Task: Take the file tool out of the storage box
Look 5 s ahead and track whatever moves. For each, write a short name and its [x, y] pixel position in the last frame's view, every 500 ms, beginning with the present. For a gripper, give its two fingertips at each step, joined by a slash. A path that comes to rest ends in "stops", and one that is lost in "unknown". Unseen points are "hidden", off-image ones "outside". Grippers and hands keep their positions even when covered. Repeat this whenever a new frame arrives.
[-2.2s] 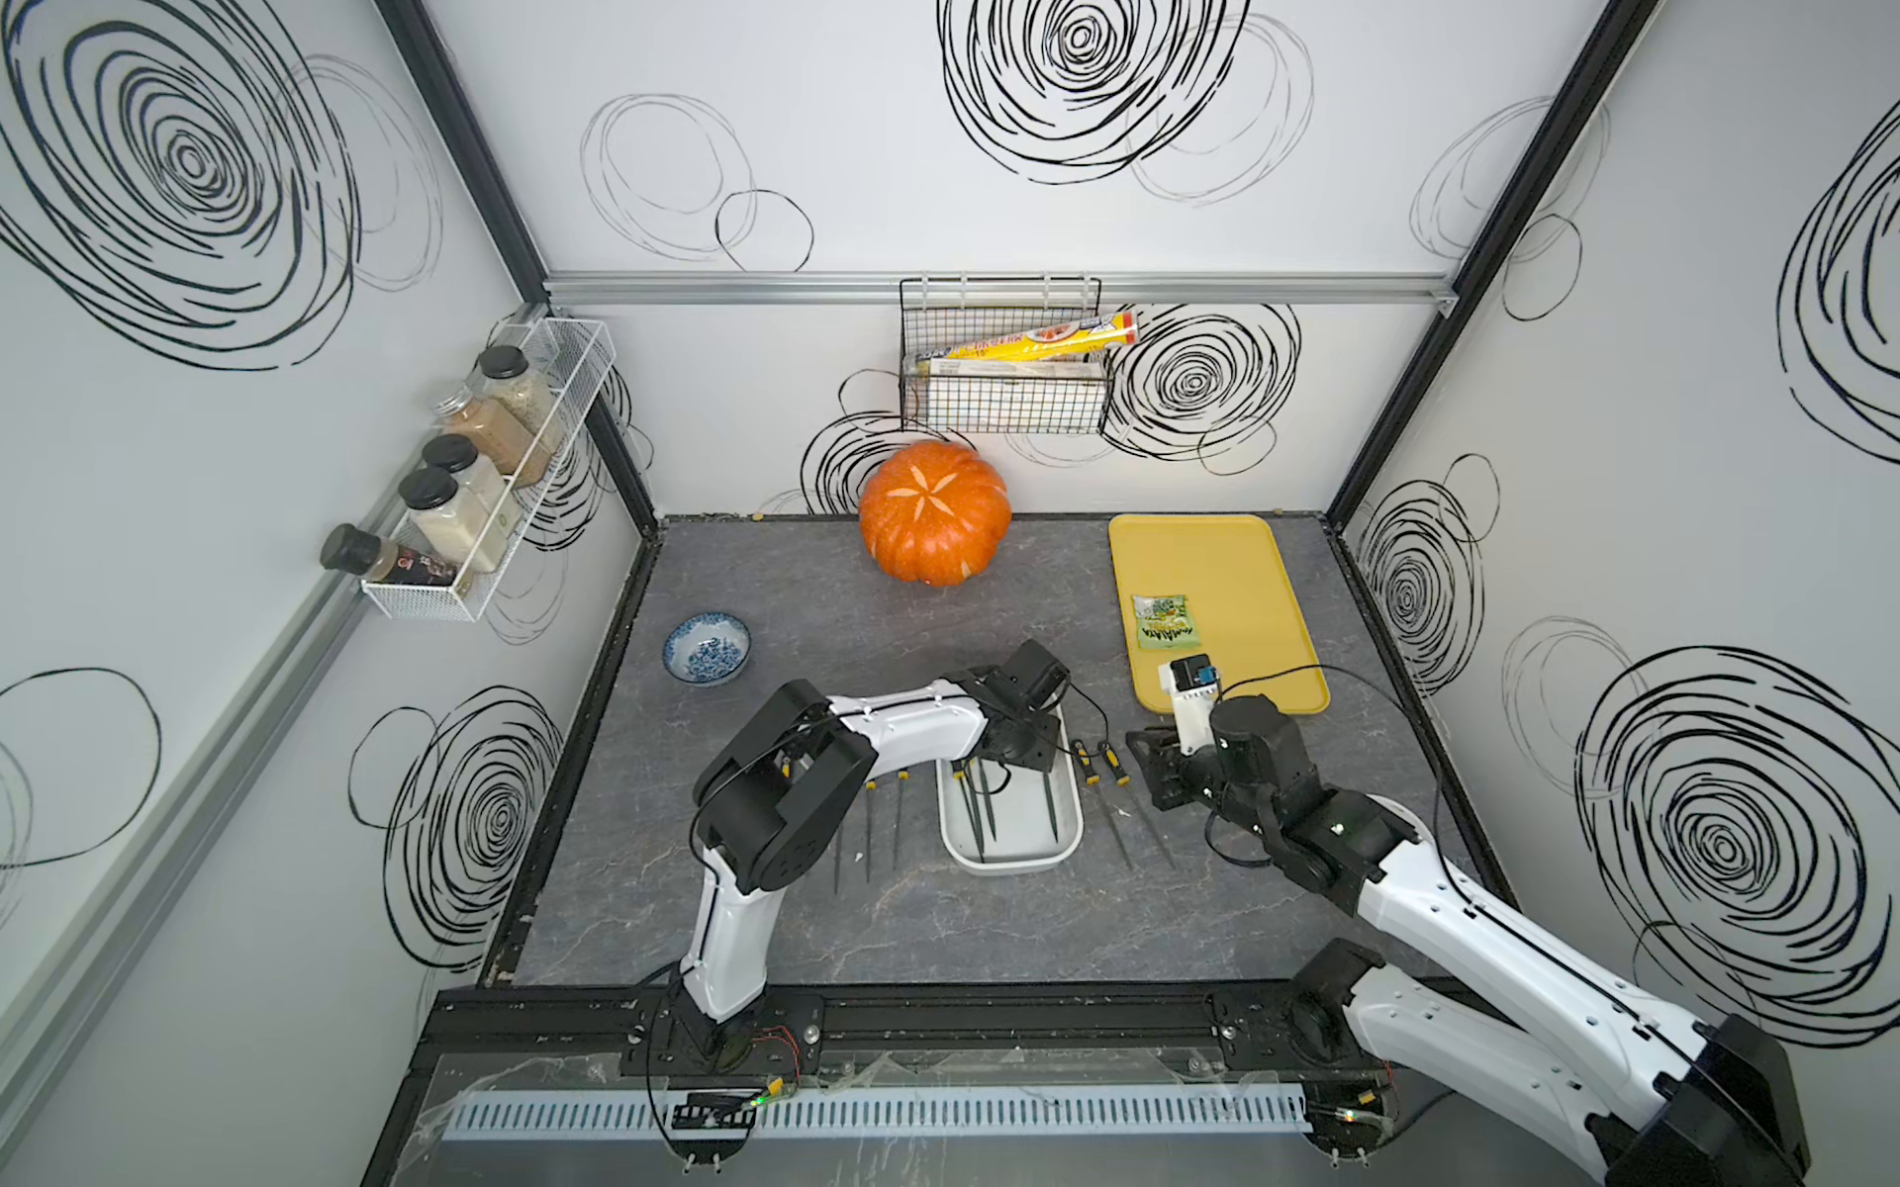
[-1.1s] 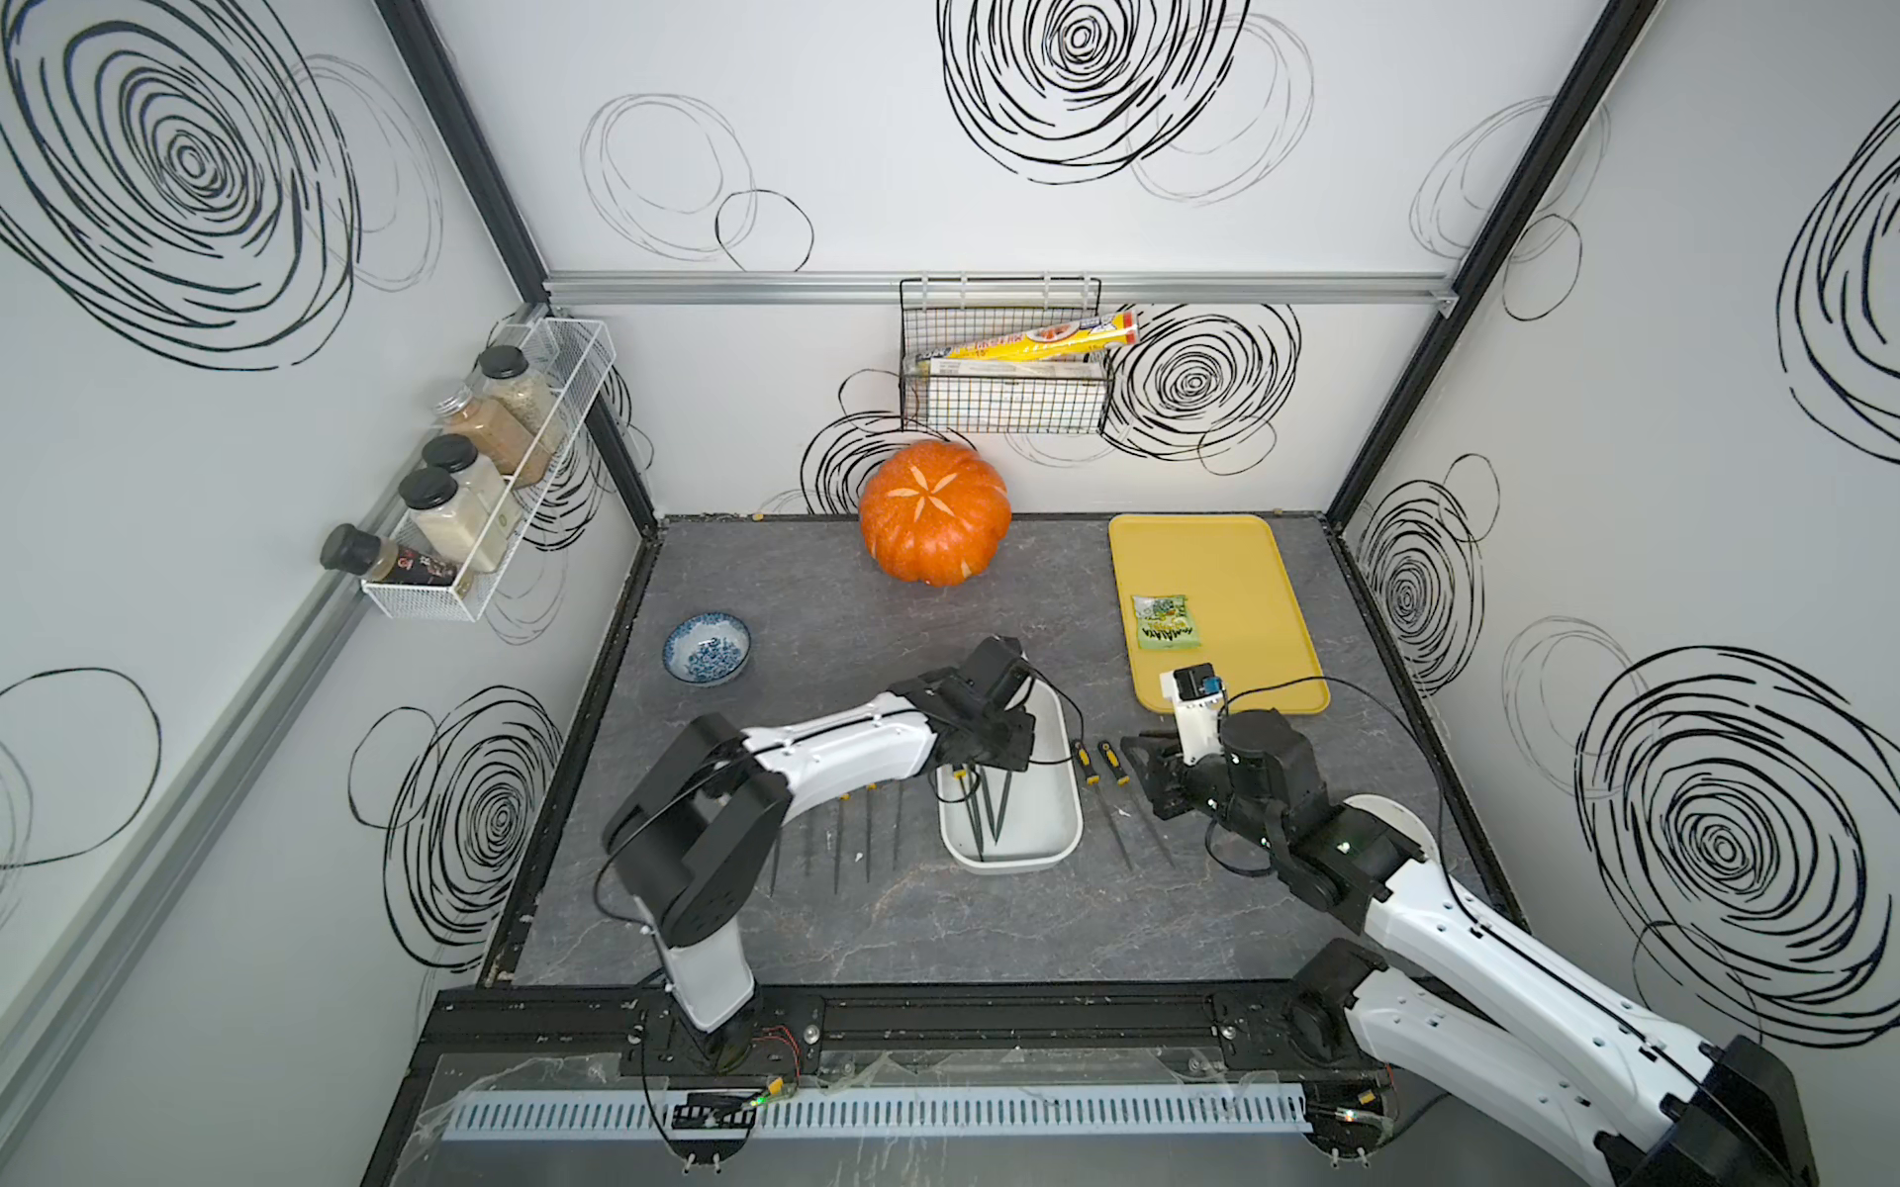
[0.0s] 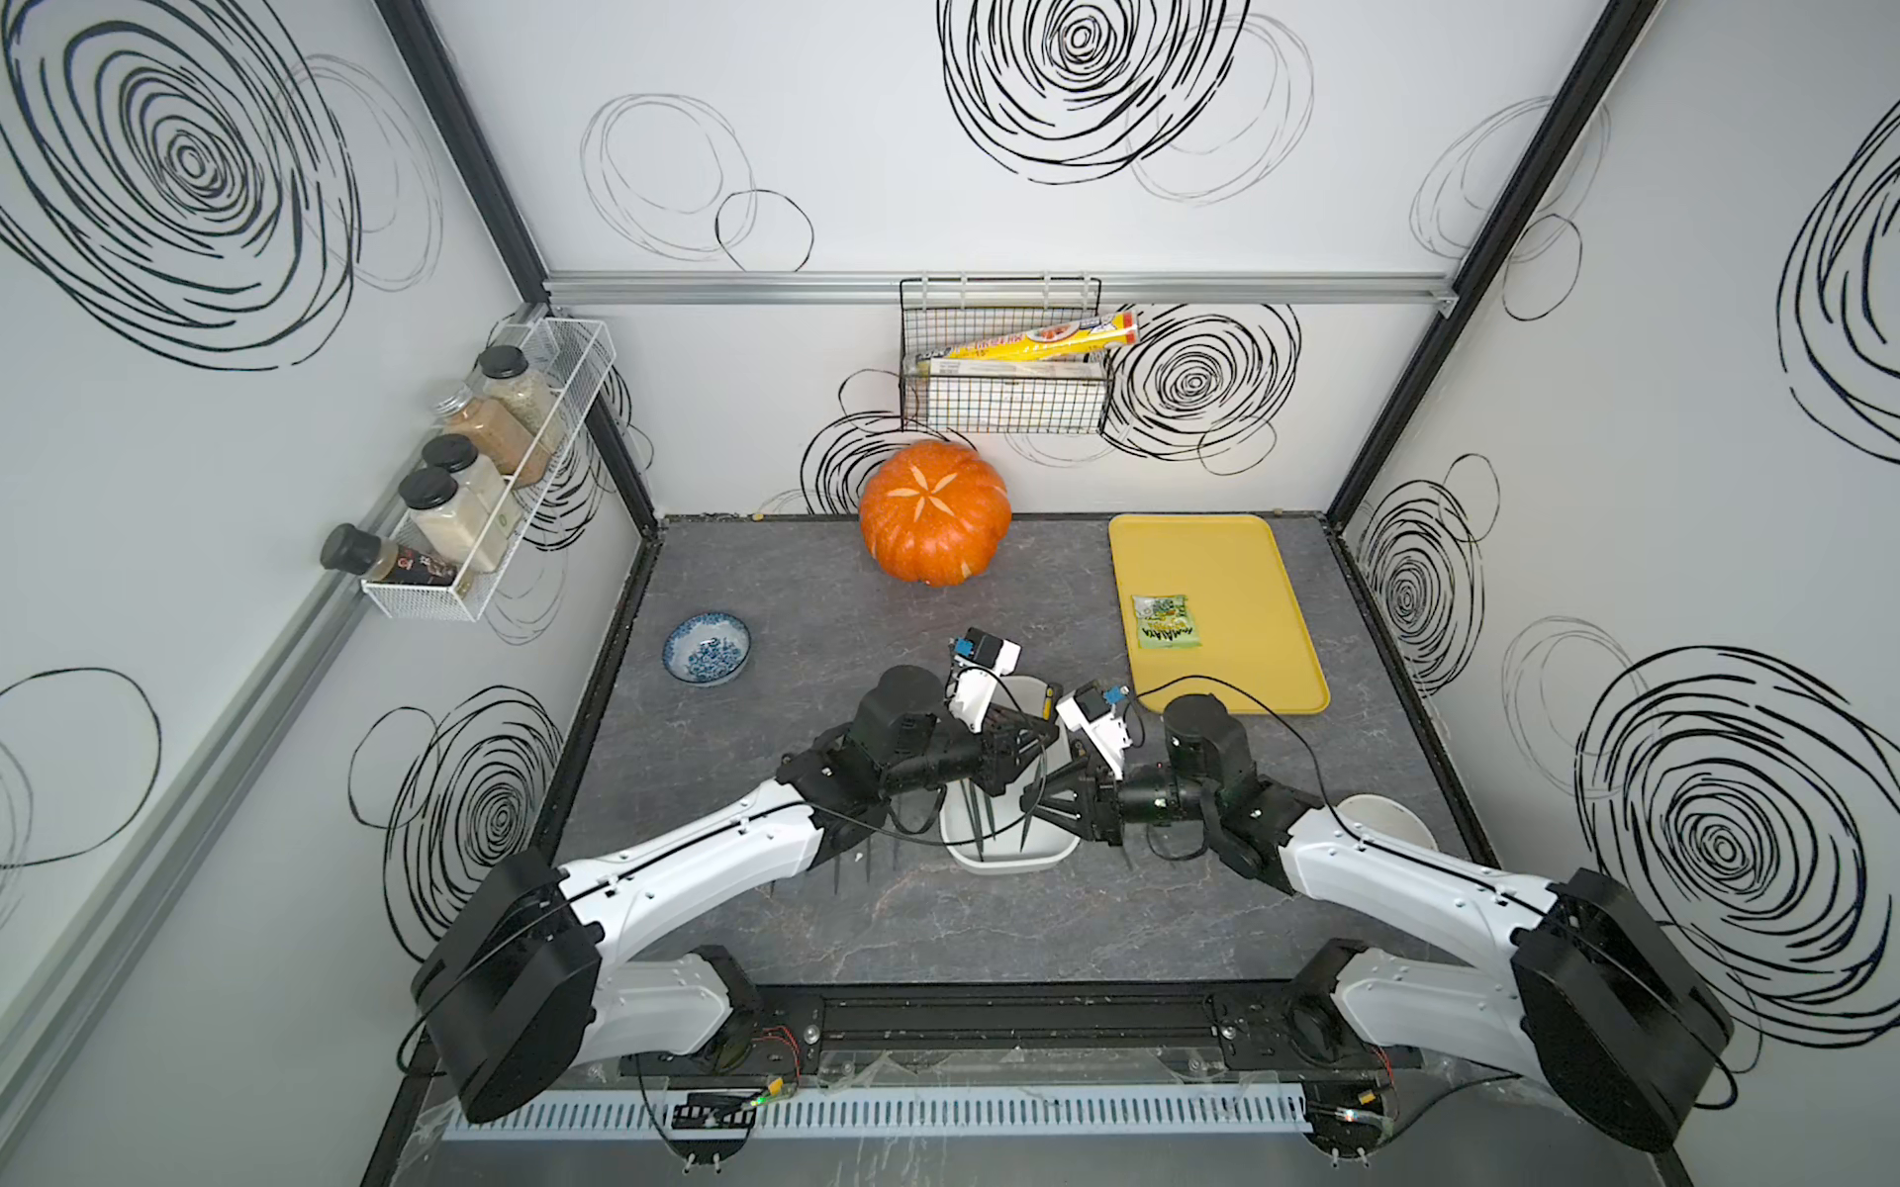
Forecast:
file with black and yellow handle: [1036, 769] [1062, 775] [1141, 793] [1187, 806] stops
robot's left gripper: [1047, 727]/[1058, 733] [1017, 711]/[1061, 732] [988, 688]/[1049, 714] [973, 695]/[1036, 717] [974, 699]/[1037, 720] [975, 704]/[1037, 725] [975, 704]/[1037, 725] [956, 715]/[1020, 723] [972, 733]/[1016, 740] [969, 735]/[1004, 741] [993, 734]/[1001, 735]
robot's right gripper: [1020, 806]/[1023, 797] [1026, 798]/[1027, 797] [1126, 760]/[1129, 760] [1206, 822]/[1209, 821] [1205, 841]/[1207, 840] [1198, 839]/[1201, 837] [1191, 837]/[1203, 831] [1141, 787]/[1158, 780] [1133, 743]/[1162, 736] [1123, 749]/[1151, 740] [1117, 753]/[1142, 744]

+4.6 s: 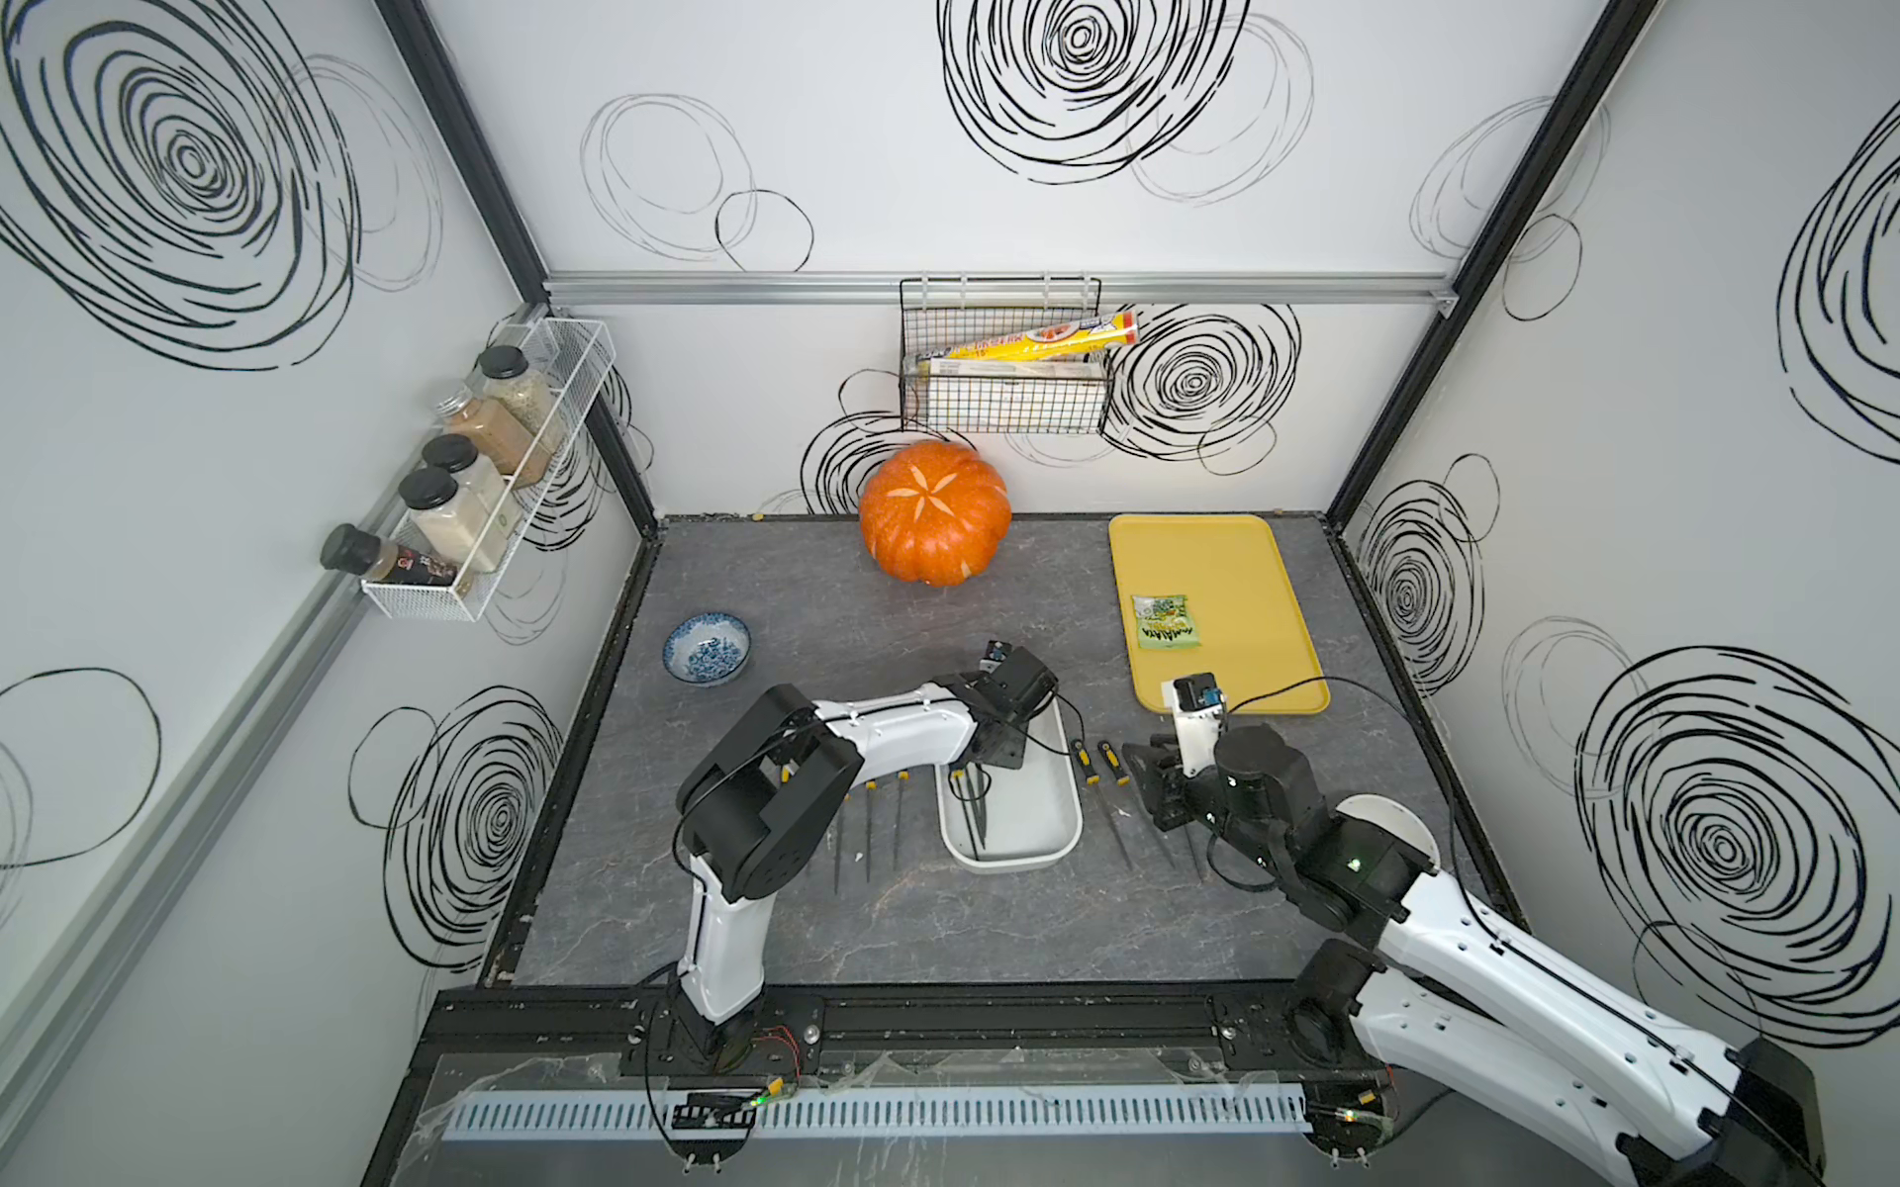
file with black and yellow handle: [983, 780] [989, 775] [1012, 758] [1013, 766] [1019, 766] [1035, 770] [1190, 791] [1226, 820] stops
robot's left gripper: [969, 734]/[1004, 741] [995, 734]/[1004, 736] [1034, 683]/[1043, 685] [1027, 713]/[1034, 716] [1034, 717]/[1042, 721] [1025, 717]/[1047, 729] [968, 703]/[1026, 719] [975, 712]/[1031, 729] stops
robot's right gripper: [1123, 750]/[1150, 740] [1115, 754]/[1140, 744] [1087, 782]/[1106, 768] [1020, 808]/[1032, 788] [1000, 797]/[1005, 786] [1011, 792]/[1012, 791] [1164, 811]/[1167, 811] [1242, 845]/[1244, 845] [1232, 855]/[1235, 854] [1231, 856]/[1237, 854] [1211, 831]/[1232, 826]

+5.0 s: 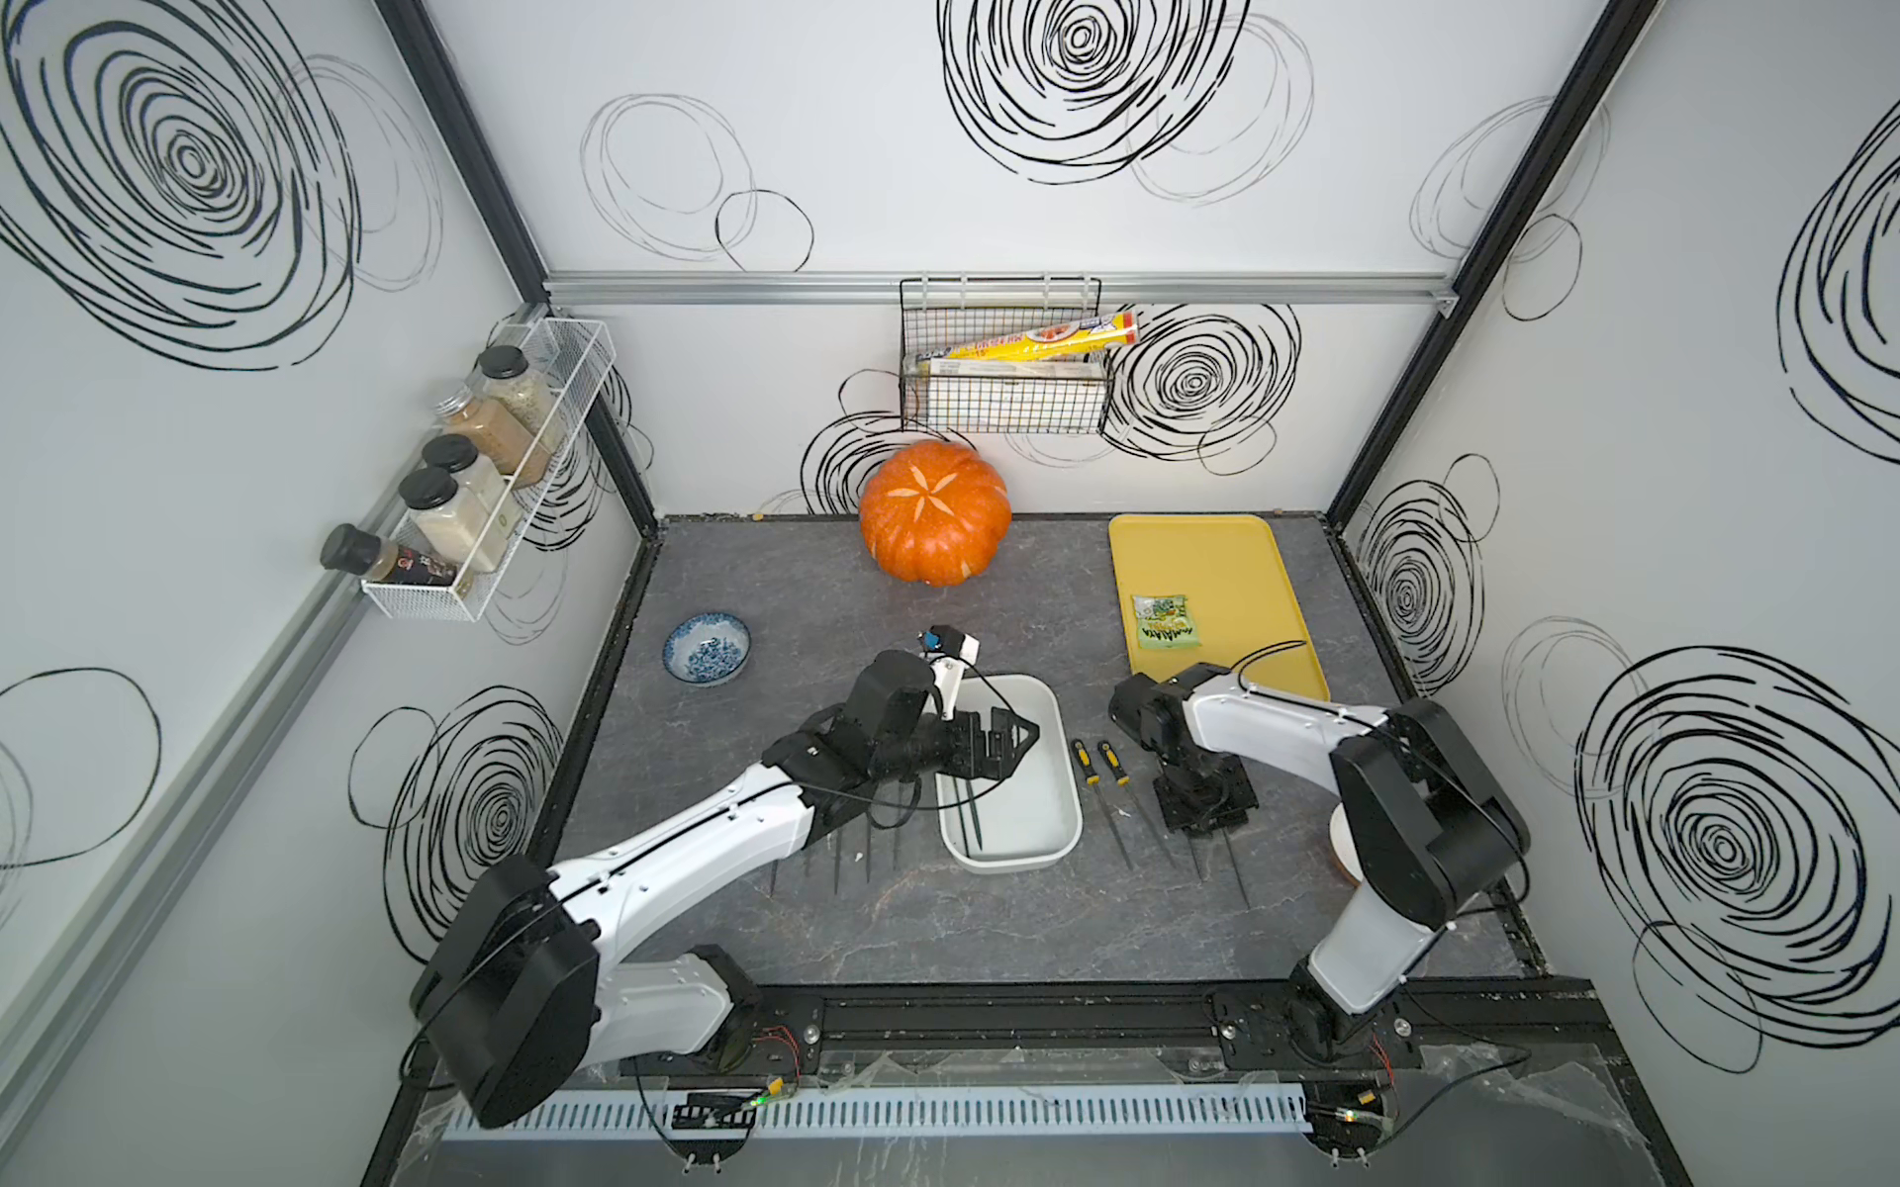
file with black and yellow handle: [971, 789] [971, 789] [969, 789] [969, 788] [967, 786] [991, 786] [1001, 786] [991, 782] [1005, 759] stops
robot's left gripper: [975, 723]/[1036, 732] [964, 737]/[1019, 747] [958, 743]/[1001, 753] [957, 732]/[1003, 742] [955, 727]/[994, 736] [976, 732]/[1011, 740] [961, 735]/[1000, 743] [994, 741]/[1004, 742] [1017, 692]/[1028, 694] [1020, 712]/[1029, 716] [1020, 715]/[1028, 720]
robot's right gripper: [1213, 835]/[1233, 830] [1169, 757]/[1194, 754] [1156, 722]/[1180, 716] [1147, 724]/[1170, 717] [1142, 728]/[1166, 720] [1142, 727]/[1165, 719] [1139, 732]/[1164, 723] [1139, 732]/[1164, 723] [1088, 771]/[1106, 754] [1013, 800]/[1022, 783] [996, 785]/[998, 781]

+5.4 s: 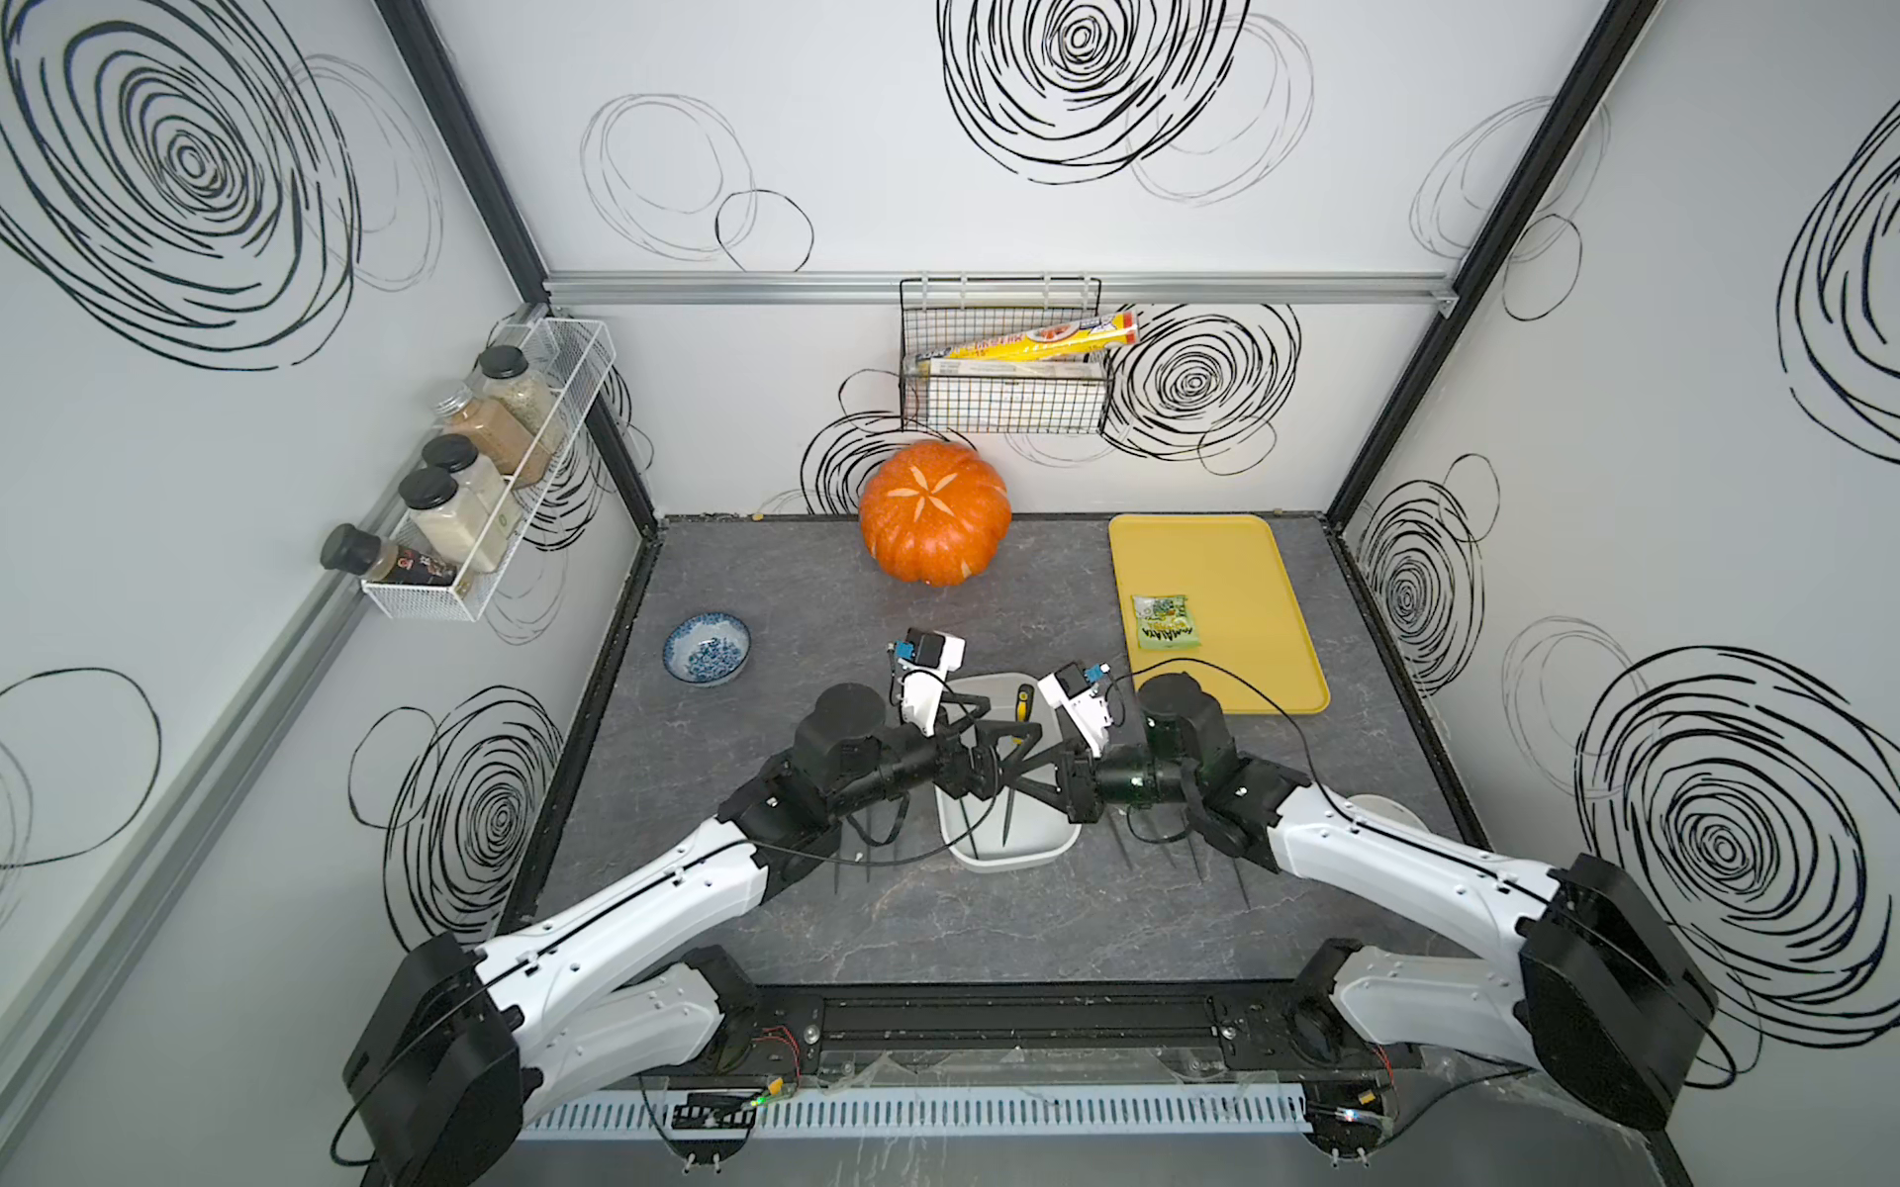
file with black and yellow handle: [1015, 763] [1092, 795] [1116, 844] [1098, 855] stops
robot's left gripper: [988, 703]/[1039, 729] [944, 715]/[1002, 735] [937, 729]/[996, 748] [935, 732]/[995, 750] [935, 736]/[996, 754] [935, 736]/[995, 754] [928, 756]/[988, 771] [887, 783]/[941, 786] [896, 791]/[932, 792] [908, 806]/[937, 806] [906, 803]/[937, 803]
robot's right gripper: [1006, 777]/[1006, 777] [1115, 817]/[1117, 816] [1112, 871]/[1114, 871] [1090, 869]/[1092, 869] [1097, 867]/[1099, 867] [1092, 866]/[1101, 864] [1086, 819]/[1099, 816] [1021, 752]/[1036, 748] [958, 764]/[981, 753] [934, 768]/[957, 757] [956, 740]/[977, 730]

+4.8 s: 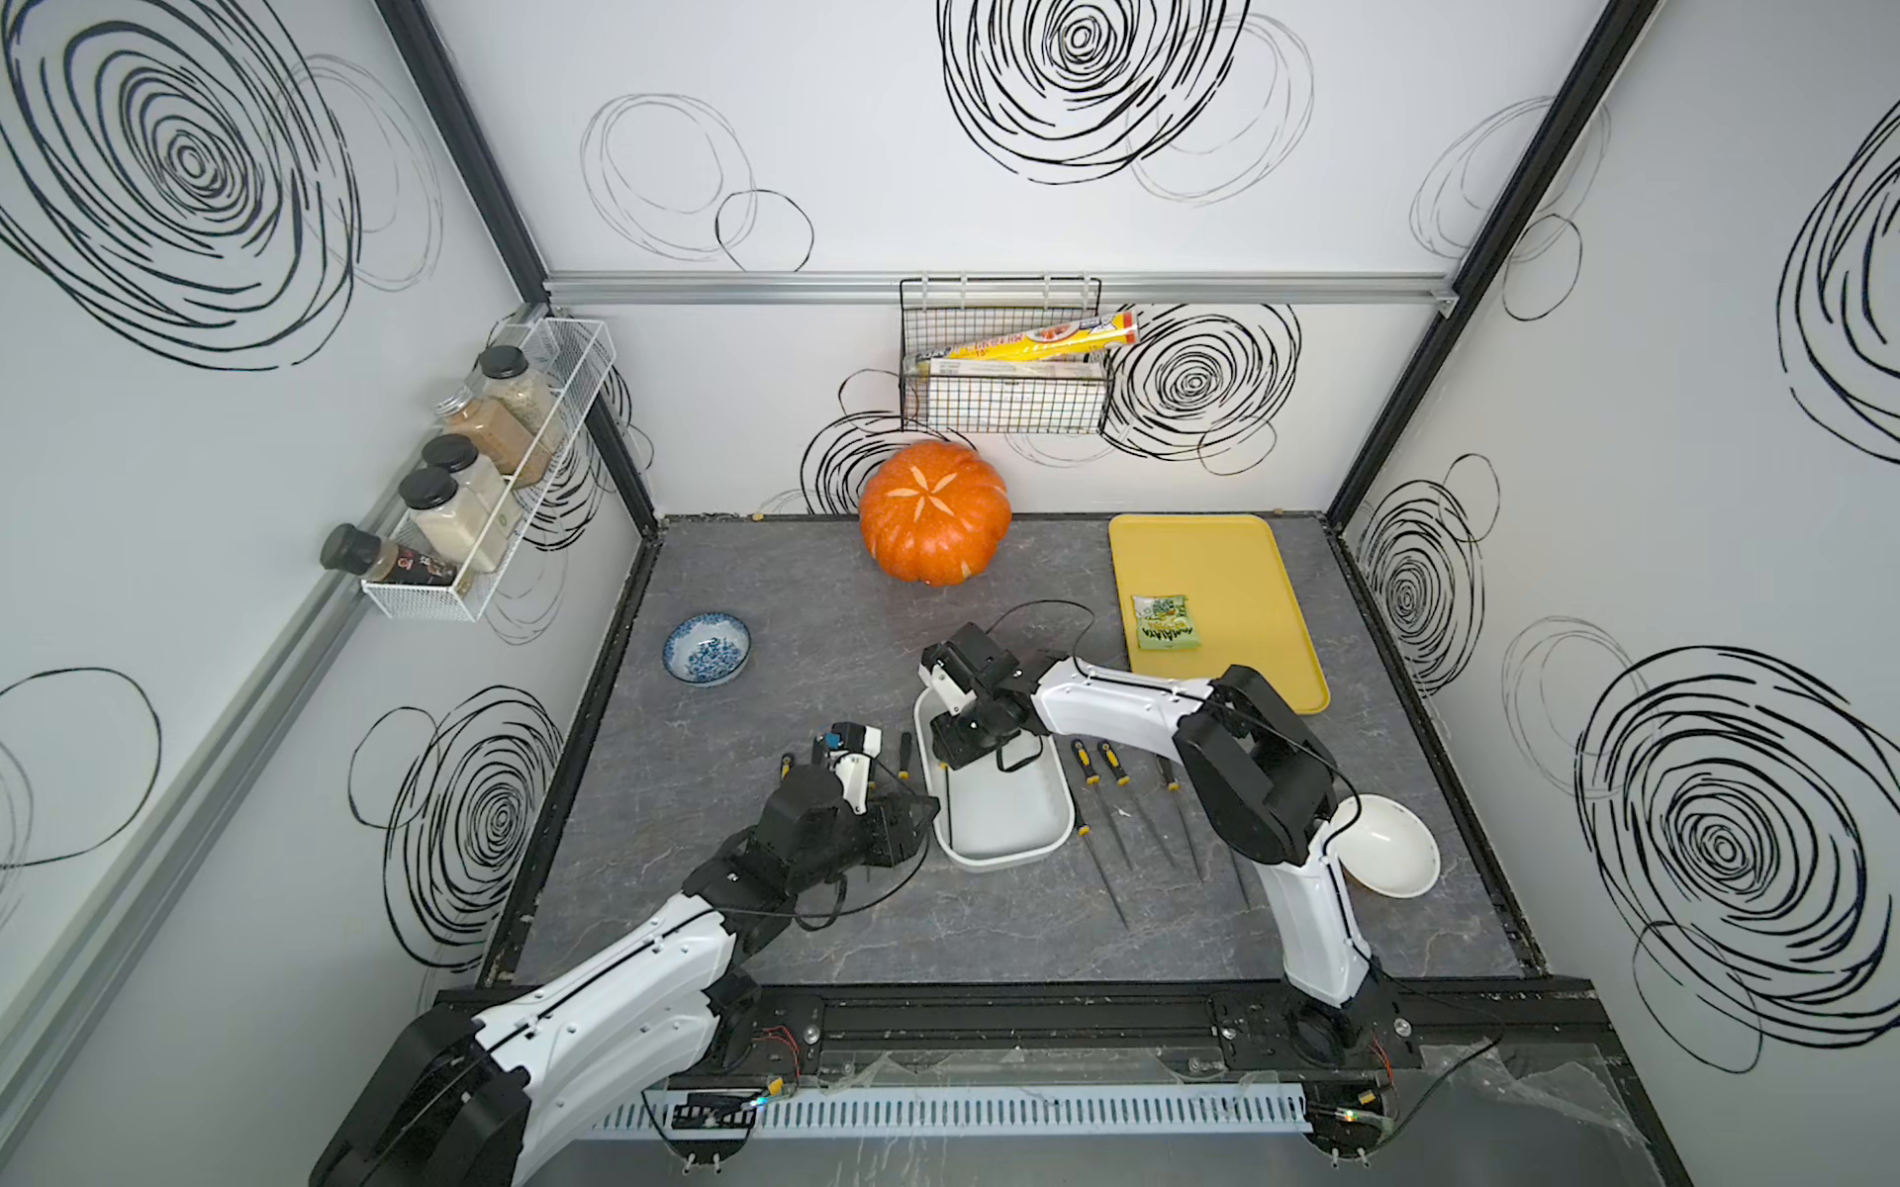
file with black and yellow handle: [947, 786] [986, 769] [973, 739] [965, 741] [957, 751] [951, 759] [926, 739] [859, 742] [808, 804] stops
robot's left gripper: [907, 804]/[938, 804] [904, 804]/[938, 804] [905, 791]/[954, 796] [943, 776]/[973, 793] [960, 785]/[978, 795] [973, 795]/[976, 797] [951, 789]/[954, 790] [854, 747]/[860, 746] [752, 812]/[758, 812] [735, 824]/[740, 825] [736, 828]/[741, 830]
robot's right gripper: [940, 751]/[962, 740] [960, 736]/[971, 731] [947, 722]/[956, 718] [933, 702]/[938, 699] [930, 708]/[933, 705] [934, 713]/[937, 710] [958, 722]/[966, 707] [1037, 731]/[1062, 707] [1058, 740]/[1085, 712] stops

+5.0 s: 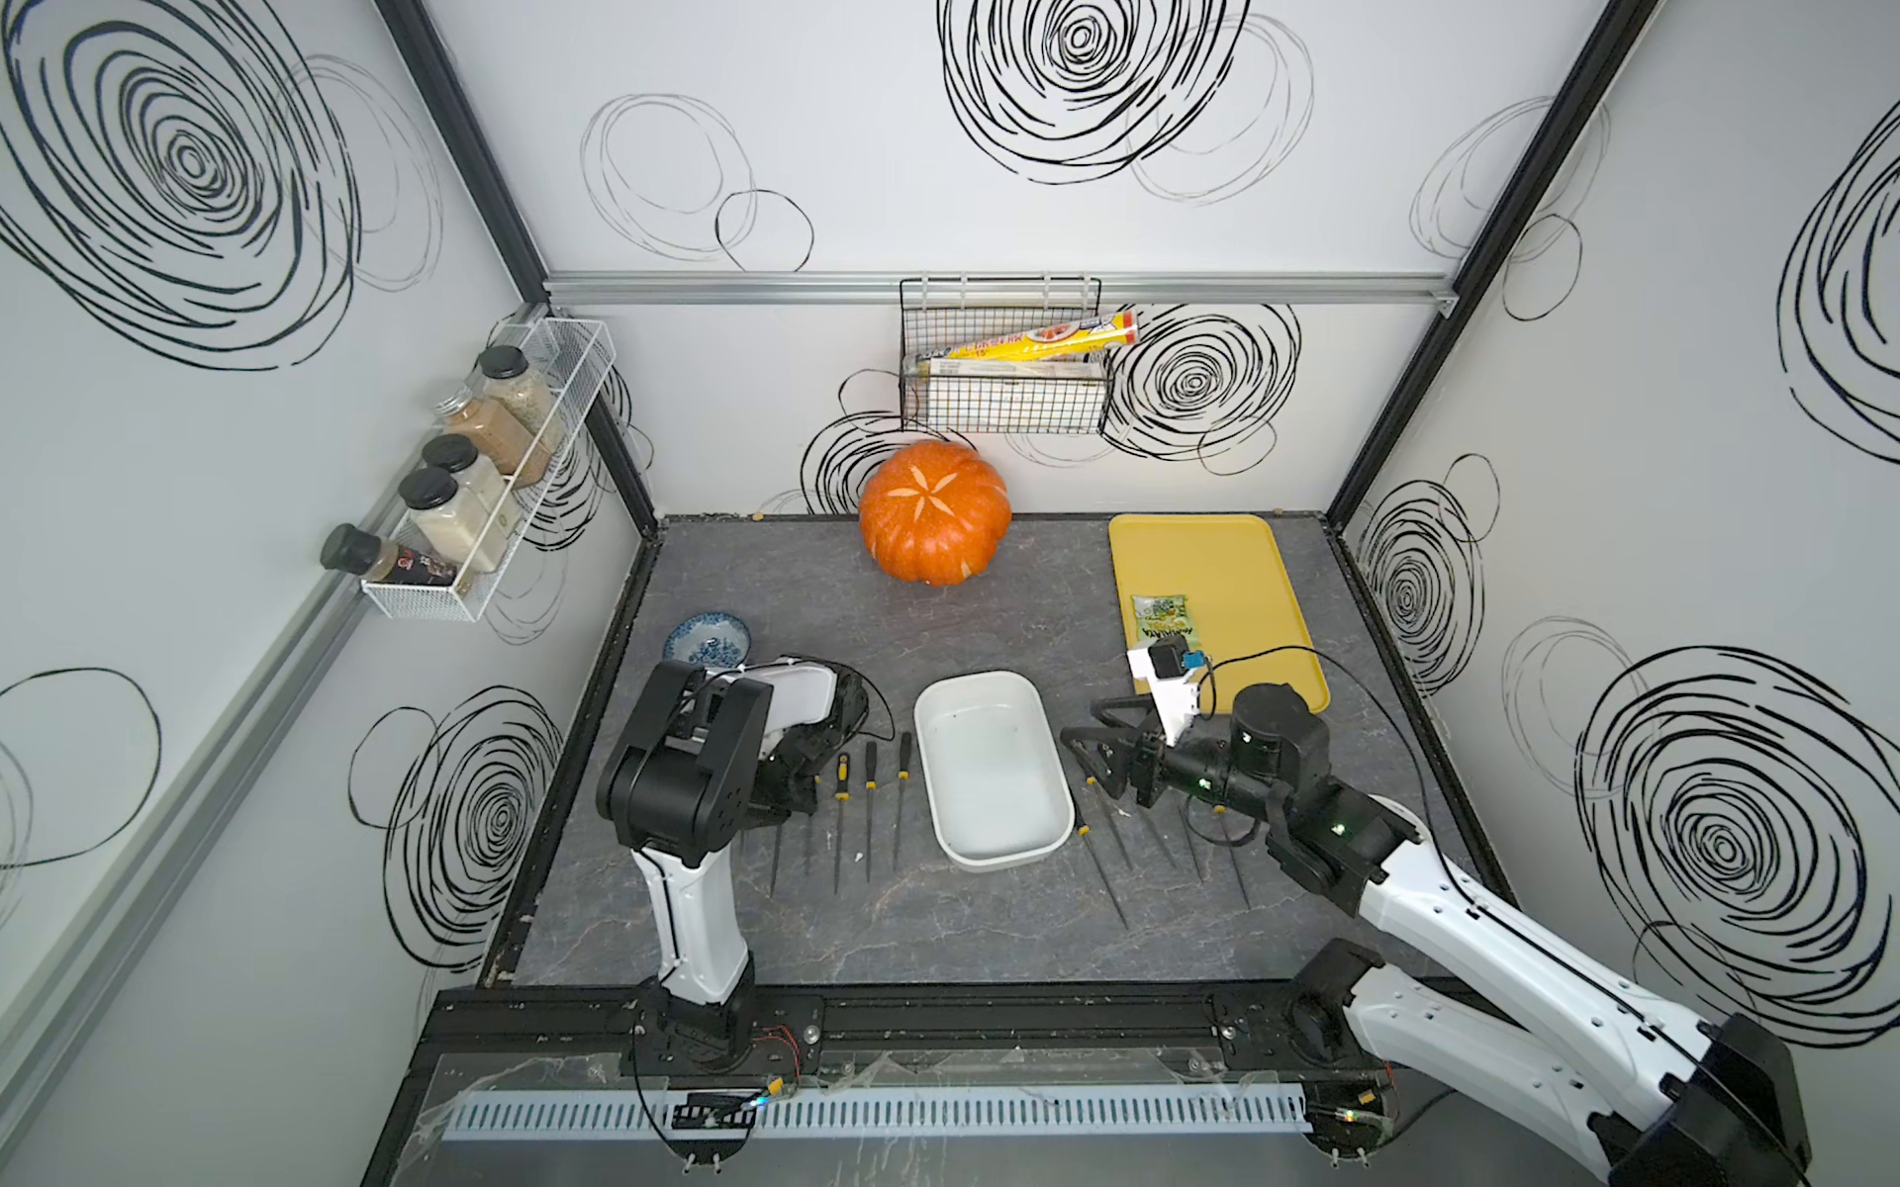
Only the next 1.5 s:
robot's left gripper: [736, 828]/[741, 829] [736, 838]/[748, 839] [736, 794]/[808, 793] [737, 716]/[812, 697]
robot's right gripper: [1061, 736]/[1089, 709] [1061, 735]/[1090, 708] [1070, 729]/[1105, 700] [1142, 726]/[1219, 698]

